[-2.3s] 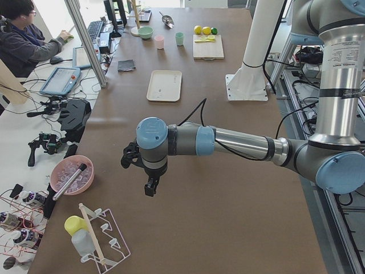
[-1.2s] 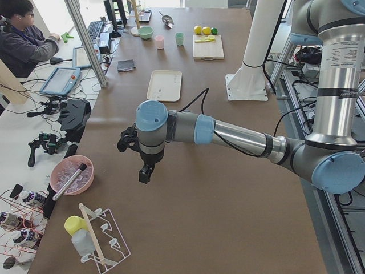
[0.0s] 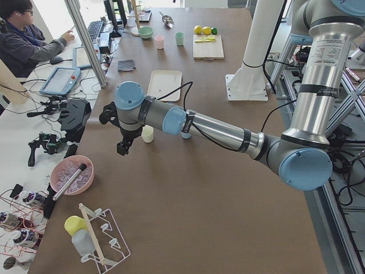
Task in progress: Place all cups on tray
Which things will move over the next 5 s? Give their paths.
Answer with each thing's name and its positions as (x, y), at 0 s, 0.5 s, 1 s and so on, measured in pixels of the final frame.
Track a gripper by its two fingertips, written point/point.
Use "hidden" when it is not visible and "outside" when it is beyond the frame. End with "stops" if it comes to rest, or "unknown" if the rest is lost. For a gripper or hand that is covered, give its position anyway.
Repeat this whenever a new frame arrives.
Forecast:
cream cup: (147, 134) (147, 134) (147, 134) (147, 134) (147, 132) (145, 121) (149, 108) (154, 96) (156, 88) stops
robot's left gripper: (126, 153)/(138, 136) (126, 148)/(134, 132) (135, 140)/(140, 126) (140, 142)/(145, 129) (144, 143)/(148, 134) (142, 125)/(142, 125) (146, 99)/(146, 99) (152, 94)/(152, 94) (155, 94)/(156, 92) (141, 92)/(145, 81) (129, 106)/(135, 93)
robot's right gripper: (174, 4)/outside (163, 21)/(164, 17) (162, 30)/(162, 24) (162, 31)/(162, 26) (162, 31)/(163, 26) (162, 31)/(162, 26) (162, 32)/(163, 26) (162, 32)/(163, 27) (163, 32)/(163, 27) (162, 34)/(162, 29) (157, 39)/(157, 33)

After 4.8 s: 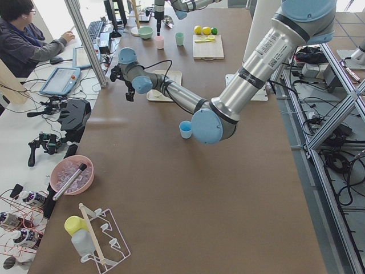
pink cup: (159, 42) (160, 42) (160, 42) (161, 43) (155, 46) (156, 57) (158, 68) (159, 71) stops
robot's left gripper: (133, 100)/(138, 88) (128, 107)/(135, 94) (128, 108)/(134, 95) (128, 108)/(134, 96) (128, 109)/(134, 96) (128, 109)/(134, 96) (128, 109)/(134, 96) (130, 110)/(136, 97) (151, 127)/(156, 113) (174, 139)/(179, 125) (183, 142)/(187, 129)
robot's right gripper: (158, 37)/(159, 31) (157, 39)/(157, 34) (160, 41)/(160, 37) (161, 42)/(161, 42) (155, 45)/(155, 45) (157, 61)/(157, 60) (160, 68)/(161, 68) (154, 64)/(157, 59) (147, 49)/(150, 43) (150, 33)/(151, 28) (154, 27)/(154, 22)

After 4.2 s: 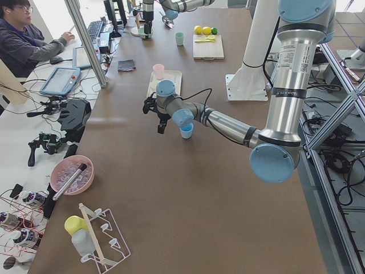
blue cup: (186, 130) hidden hidden hidden (171, 87) stops
robot's left gripper: (163, 133)/(168, 120) (180, 141)/(184, 128) (184, 138)/(186, 132) (181, 120)/(182, 120) (172, 95)/(172, 95) (167, 89)/(167, 89) (164, 90)/(166, 83) (144, 94)/(148, 82) (132, 105)/(139, 93) stops
robot's right gripper: (147, 40)/(149, 35) (152, 29)/(153, 24) (154, 26)/(154, 22) (158, 25)/(159, 20) (166, 25)/(166, 20) (168, 25)/(168, 20) (169, 25)/(170, 20) (175, 27)/(175, 22) (180, 34)/(180, 29) (180, 38)/(180, 36) (177, 39)/(176, 39)

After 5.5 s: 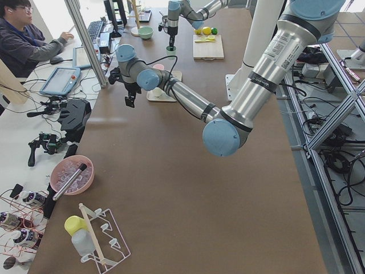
green cup: (171, 53) (171, 60) (171, 66) (171, 73) stops
robot's left gripper: (133, 107)/(139, 95) (133, 107)/(140, 94) (133, 107)/(140, 94) (132, 116)/(139, 103) (127, 151)/(138, 136) (144, 189)/(154, 170) (165, 211)/(173, 190) (171, 218)/(178, 196) stops
robot's right gripper: (171, 52)/(171, 52) (171, 69)/(171, 68) (170, 71)/(171, 68) (159, 54)/(161, 48) (160, 27)/(160, 21) (172, 9)/(171, 4) (183, 10)/(183, 4) stops

